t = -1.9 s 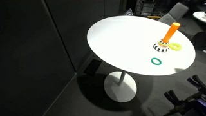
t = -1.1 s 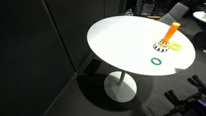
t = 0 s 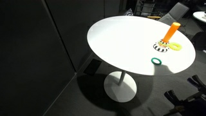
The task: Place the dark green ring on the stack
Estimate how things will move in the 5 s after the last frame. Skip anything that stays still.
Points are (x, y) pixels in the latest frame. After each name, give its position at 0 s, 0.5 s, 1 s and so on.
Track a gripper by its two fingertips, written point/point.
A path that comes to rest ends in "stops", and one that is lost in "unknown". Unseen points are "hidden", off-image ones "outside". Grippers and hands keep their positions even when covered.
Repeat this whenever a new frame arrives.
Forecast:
gripper: outside outside/(196, 32) (193, 36)/(181, 41) (188, 38)/(176, 43) (182, 42)/(171, 48) (173, 48)/(163, 54) (168, 52)/(159, 57) (167, 55)/(157, 60) (163, 57)/(154, 62) (160, 57)/(151, 62) (160, 57)/(151, 61)

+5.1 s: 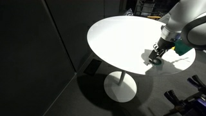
dark green ring: (156, 61) (156, 61) (156, 60) (159, 52) (163, 43) (167, 34) (171, 27) (175, 22) (177, 23) (178, 23) (175, 26)
gripper: (160, 57)/(151, 62) (159, 58)/(150, 63) (157, 58)/(151, 61) (159, 53)/(153, 56) (164, 44)/(156, 47) (168, 32)/(160, 34) (172, 23)/(164, 25) (177, 20)/(168, 22) (179, 21)/(170, 23) (181, 22)/(172, 23) (179, 23)/(170, 24)

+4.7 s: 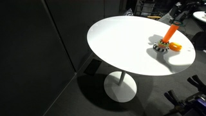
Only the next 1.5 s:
dark green ring: (178, 23) (173, 29) (169, 35) (165, 41)
gripper: (180, 22)/(171, 23) (178, 24)/(169, 25) (179, 25)/(168, 26) (181, 27)/(168, 29)

